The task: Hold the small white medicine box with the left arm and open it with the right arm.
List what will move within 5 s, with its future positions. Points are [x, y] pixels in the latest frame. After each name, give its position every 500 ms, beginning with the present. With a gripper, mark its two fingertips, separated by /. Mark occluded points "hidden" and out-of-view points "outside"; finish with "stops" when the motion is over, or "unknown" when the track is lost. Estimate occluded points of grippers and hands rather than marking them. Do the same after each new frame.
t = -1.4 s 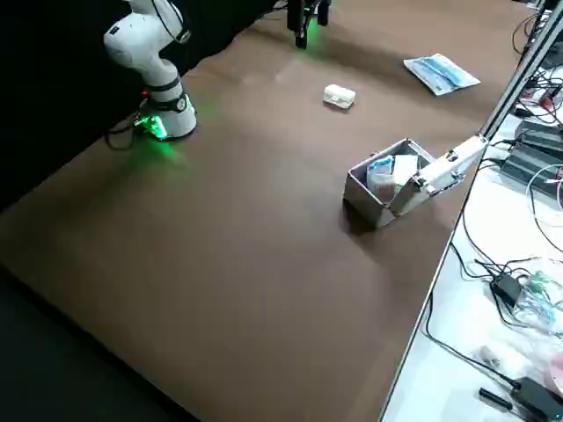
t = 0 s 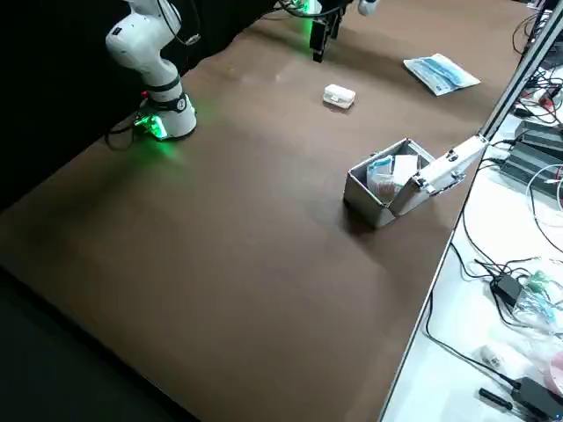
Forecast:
left gripper: [318, 61]/[333, 38] [321, 73]/[336, 50] [324, 86]/[339, 62] [327, 98]/[341, 74] [323, 100]/[338, 77] [320, 103]/[335, 81] [317, 105]/[332, 84] [316, 106]/[332, 86] [316, 108]/[332, 89] stops
right gripper: outside outside outside [445, 1]/[452, 11] [422, 18]/[433, 29] [400, 35]/[414, 47] [379, 51]/[396, 65] [367, 64]/[382, 78] [355, 77]/[367, 91] [346, 87]/[356, 101] [344, 90]/[351, 102]

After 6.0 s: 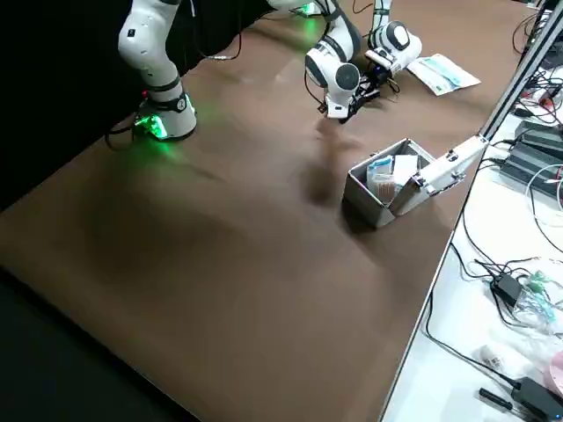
left gripper: [321, 112]/[336, 93] [322, 110]/[337, 93] [324, 108]/[337, 92] [327, 102]/[338, 89] [329, 96]/[340, 85] [332, 91]/[342, 81] [334, 86]/[343, 78] [334, 86]/[343, 78] [335, 89]/[343, 80] stops
right gripper: [344, 91]/[348, 103] [344, 91]/[348, 103] [344, 91]/[348, 103] [344, 91]/[348, 103] [344, 91]/[349, 103] [344, 91]/[349, 103] [344, 91]/[350, 103] [345, 87]/[360, 103] [365, 74]/[382, 89] [386, 61]/[403, 76] [398, 48]/[414, 65]

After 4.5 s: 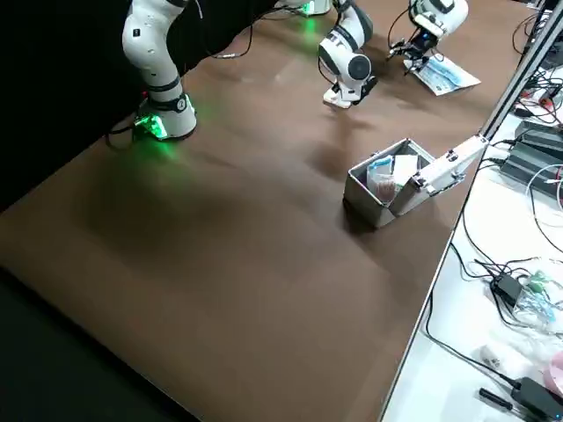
left gripper: [335, 91]/[343, 83] [337, 91]/[345, 83] [338, 91]/[346, 83] [345, 88]/[353, 78] [356, 82]/[365, 70] [348, 85]/[360, 68] [335, 92]/[350, 70] [322, 93]/[339, 69] [311, 75]/[329, 51] [311, 42]/[330, 19] [311, 32]/[330, 10]
right gripper: [387, 60]/[405, 75] [399, 47]/[415, 64] [411, 35]/[425, 53] [423, 25]/[435, 42] [436, 16]/[445, 29] outside outside outside outside outside outside

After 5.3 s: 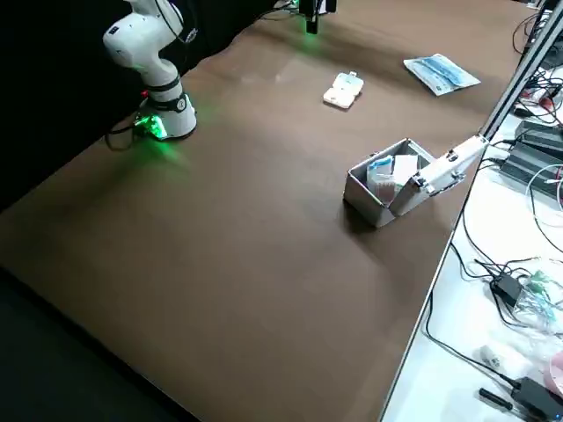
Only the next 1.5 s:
left gripper: [311, 33]/[331, 11] [307, 37]/[328, 16] [305, 41]/[326, 20] [304, 43]/[325, 22]

